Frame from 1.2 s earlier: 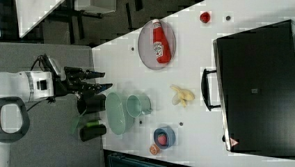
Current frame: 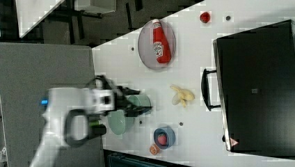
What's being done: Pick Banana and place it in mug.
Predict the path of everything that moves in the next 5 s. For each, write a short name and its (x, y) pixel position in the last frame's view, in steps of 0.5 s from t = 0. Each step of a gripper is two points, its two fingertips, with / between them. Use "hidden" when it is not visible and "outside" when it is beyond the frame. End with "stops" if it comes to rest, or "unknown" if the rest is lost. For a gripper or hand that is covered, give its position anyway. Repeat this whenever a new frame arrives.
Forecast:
yellow peeled toy banana: (183, 95) (183, 95) (183, 95) (174, 95) (154, 96) (135, 100) (115, 108) (119, 110) (130, 109) (144, 105) (158, 101)
black robot gripper: (140, 92)/(152, 108) (155, 93)/(165, 105) (171, 94)/(179, 101) (170, 95)/(177, 100) (150, 96)/(157, 100) (130, 101)/(137, 105) (110, 109)/(118, 113) (114, 110)/(121, 115) (121, 108)/(126, 114) (116, 102)/(123, 112) (111, 95)/(119, 110)

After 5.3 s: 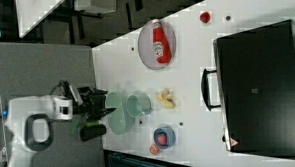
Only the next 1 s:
black robot gripper: (108, 92)/(117, 109) (108, 95)/(117, 116) (107, 99)/(118, 122)

